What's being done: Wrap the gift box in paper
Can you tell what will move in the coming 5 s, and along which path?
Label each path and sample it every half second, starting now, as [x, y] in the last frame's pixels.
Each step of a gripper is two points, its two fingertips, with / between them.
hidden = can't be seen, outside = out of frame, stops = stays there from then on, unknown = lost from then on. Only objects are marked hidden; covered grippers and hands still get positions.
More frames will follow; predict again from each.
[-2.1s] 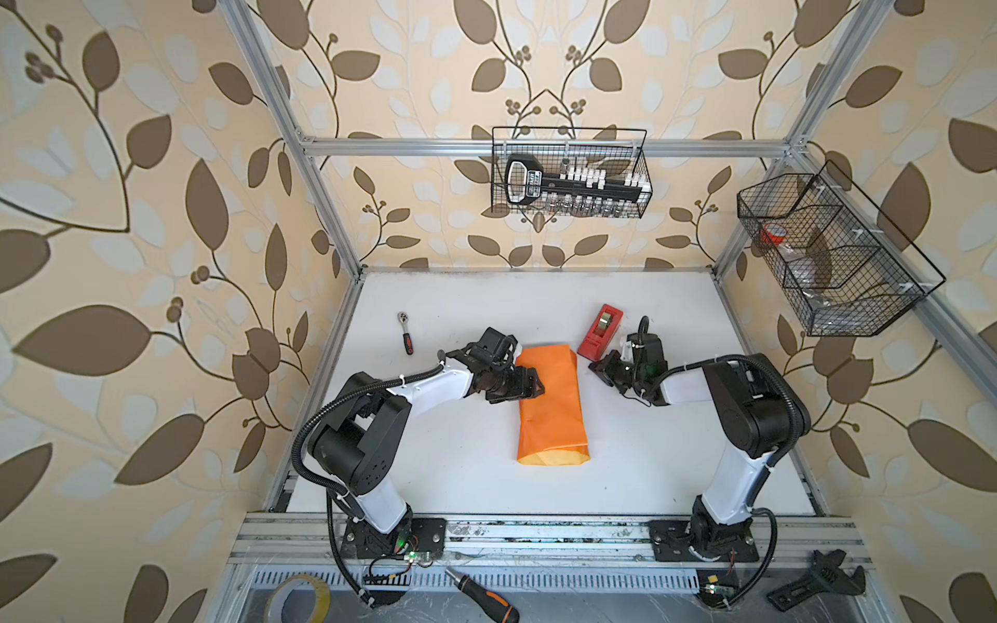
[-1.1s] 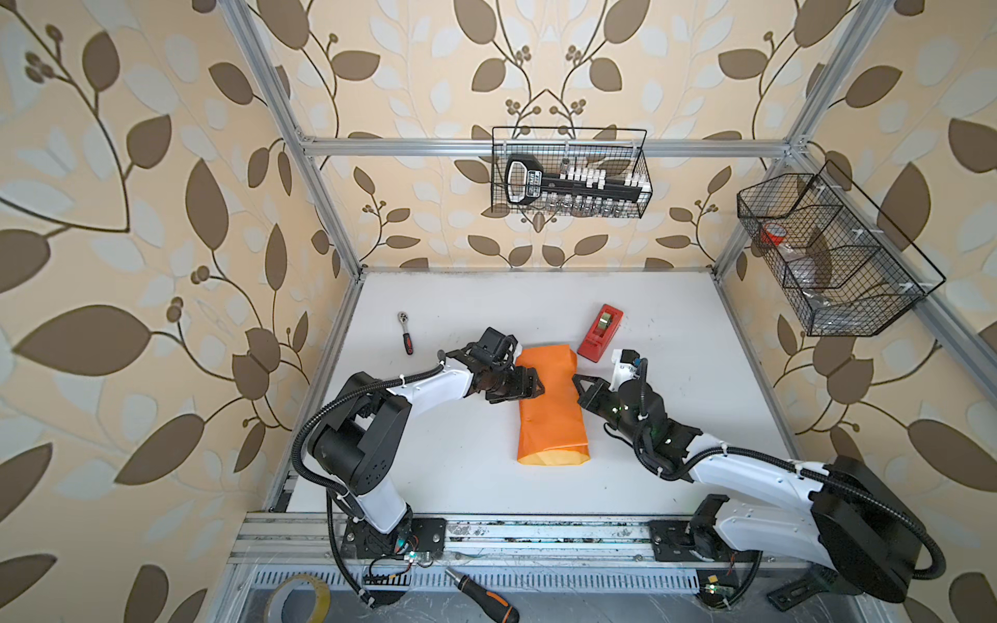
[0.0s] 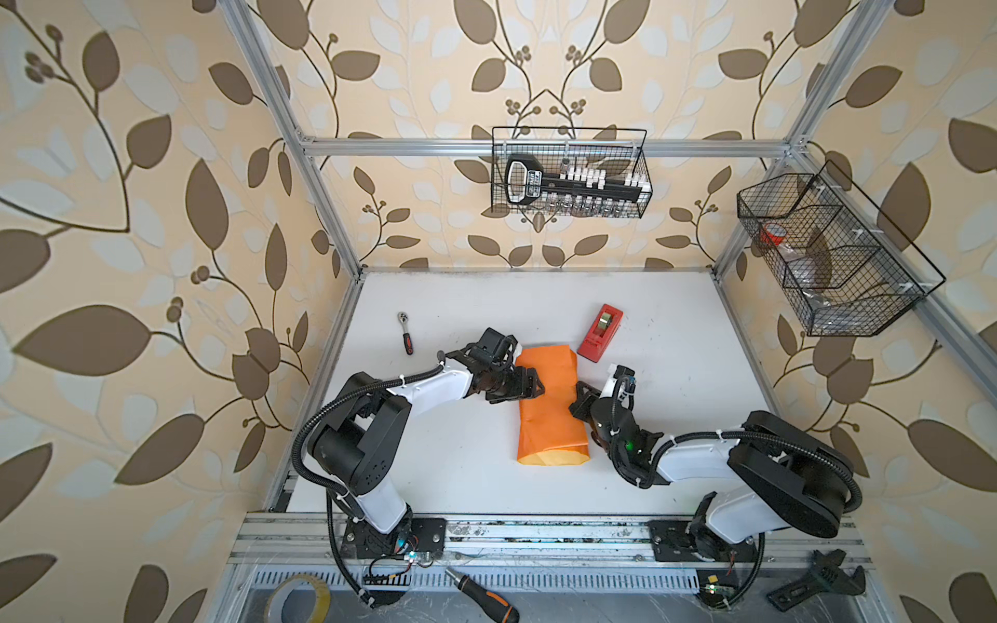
right gripper: [578, 383]/[570, 408] [576, 382]/[572, 408] [573, 382]/[576, 408] [584, 372]/[589, 401] [575, 373]/[582, 397] [568, 385]/[574, 400] [561, 384]/[568, 397] [565, 375]/[576, 391] [580, 382]/[597, 406] [576, 399]/[593, 420] [562, 399]/[577, 415]

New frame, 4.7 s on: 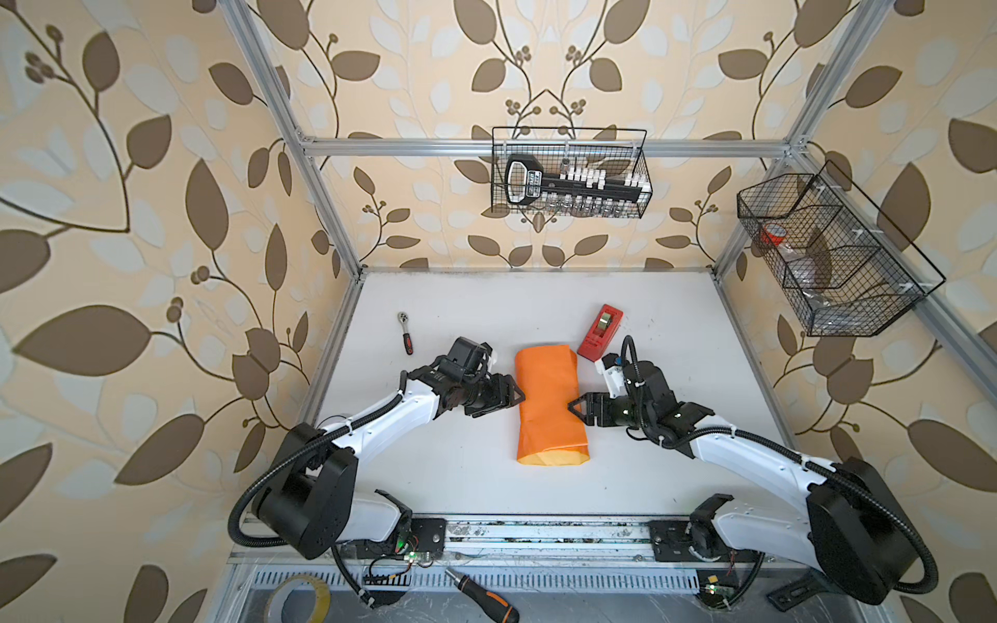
gift box in orange wrapping paper: [551, 403] [550, 402] [541, 394] stops
left gripper: [523, 400]/[516, 382] [533, 400]/[525, 382] [528, 408]/[520, 392] [532, 426]/[527, 410] [528, 430]/[527, 416] [522, 433]/[522, 419] [526, 435]/[528, 420] [529, 435]/[533, 419] stops
right gripper: [569, 405]/[584, 422] [558, 396]/[572, 410] [553, 400]/[571, 418] [557, 413]/[572, 431] [558, 419]/[572, 436] stops

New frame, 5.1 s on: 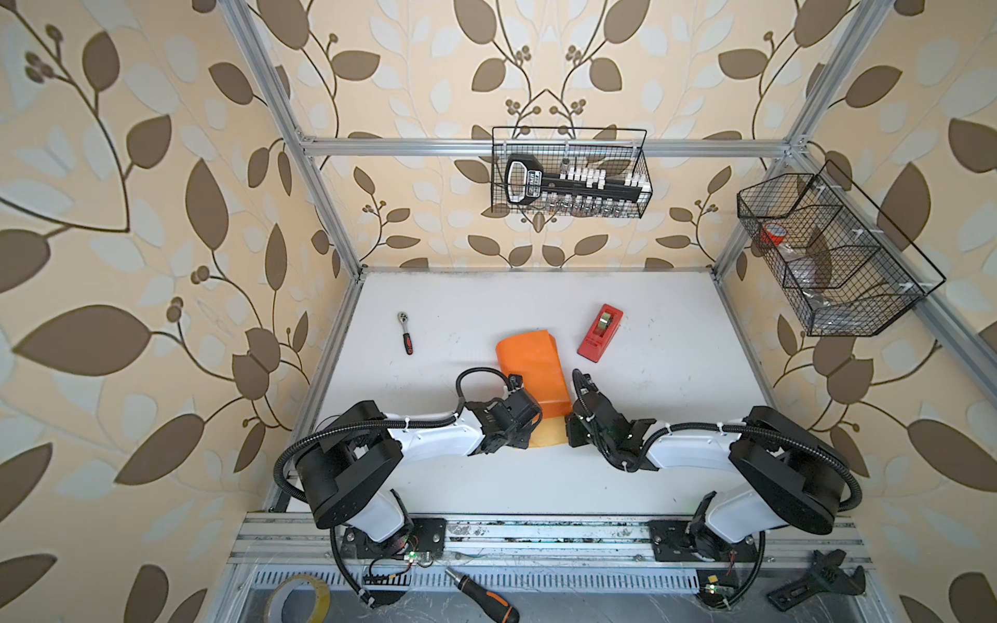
right gripper: [565, 417]/[570, 441] [561, 416]/[572, 439] [584, 414]/[597, 441] [572, 426]/[587, 451] [572, 428]/[579, 453] [572, 425]/[577, 450] [581, 417]/[590, 442] [579, 414]/[589, 440] [568, 415]/[580, 440] [561, 415]/[573, 438] [558, 413]/[568, 436]

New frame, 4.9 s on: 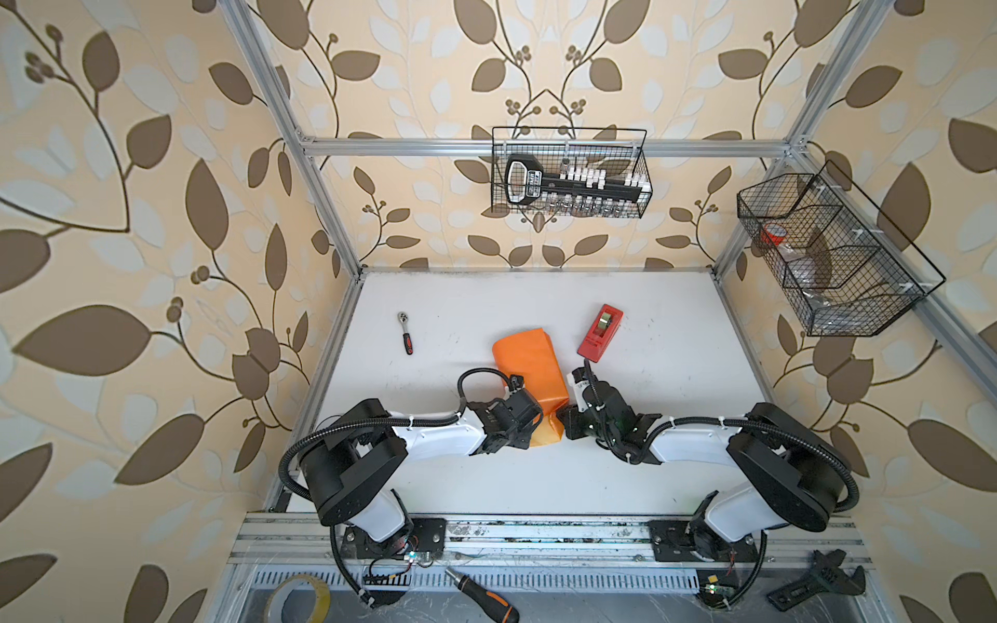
left gripper: [533, 431]/[541, 416] [531, 431]/[536, 416] [536, 424]/[541, 410] [553, 431]/[551, 419] [547, 414]/[548, 401] [540, 396]/[545, 384] stops
right gripper: [558, 413]/[569, 436] [558, 413]/[567, 438] [558, 414]/[567, 438] [558, 416]/[567, 439] [556, 417]/[566, 440] [555, 417]/[566, 441] [554, 419]/[565, 443] [551, 427]/[564, 450] [551, 433]/[563, 457] [555, 429]/[567, 452] [557, 425]/[569, 447]

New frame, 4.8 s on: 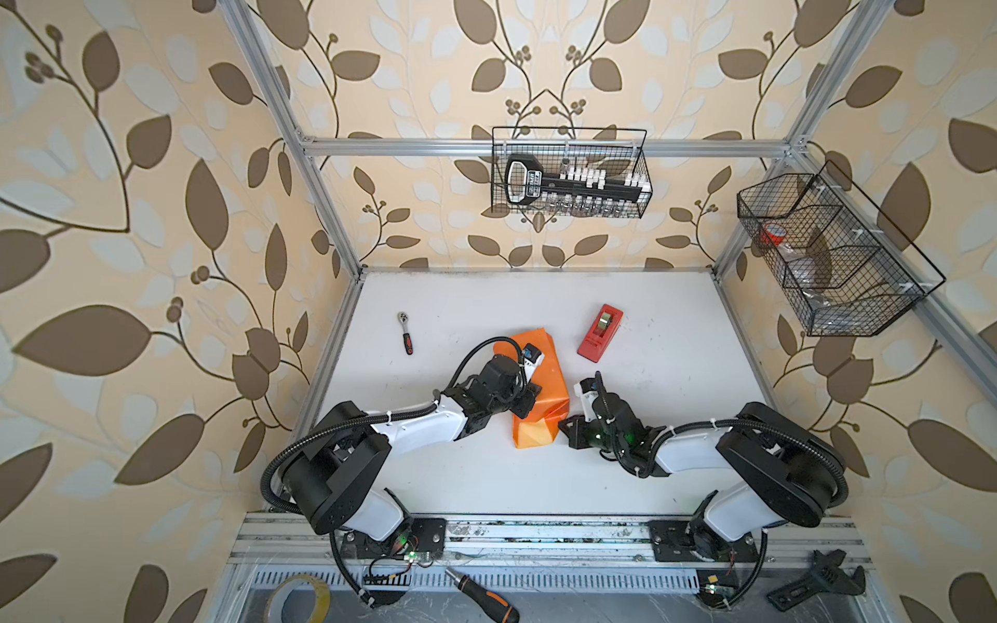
left gripper: [536, 400]/[542, 389] [536, 400]/[542, 389] [536, 400]/[542, 389] [537, 399]/[544, 387] [540, 395]/[548, 381] [517, 377]/[513, 360] [528, 369]/[520, 353] [529, 370]/[520, 354] [503, 389]/[494, 375] [502, 413]/[495, 399] [517, 429]/[514, 415]
right gripper: [558, 424]/[570, 445] [556, 426]/[568, 448] [553, 429]/[566, 451] [554, 426]/[569, 446] [569, 399]/[584, 421] [552, 379]/[566, 397] [546, 385]/[562, 402] [561, 383]/[577, 404] [553, 376]/[568, 397] [543, 379]/[557, 398] [544, 386]/[559, 405]

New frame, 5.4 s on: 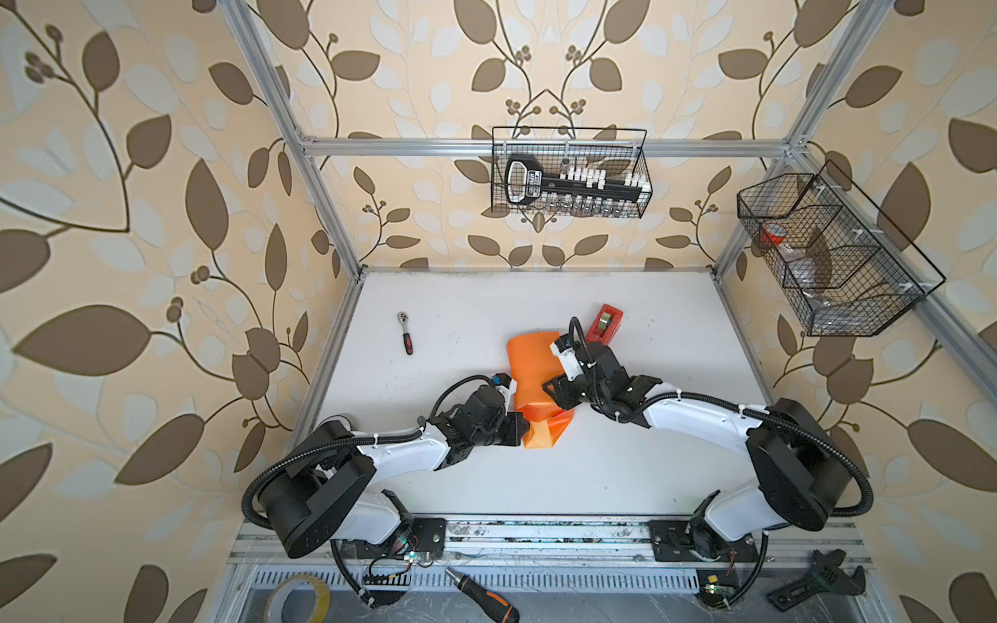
left gripper: [527, 431]/[525, 419] [533, 431]/[531, 421] [534, 431]/[534, 421] [535, 432]/[536, 422] [535, 438]/[536, 426] [537, 449]/[538, 436] [542, 457]/[544, 444] [539, 450]/[540, 438] [533, 440]/[534, 427] [537, 449]/[539, 436] [544, 459]/[545, 445]

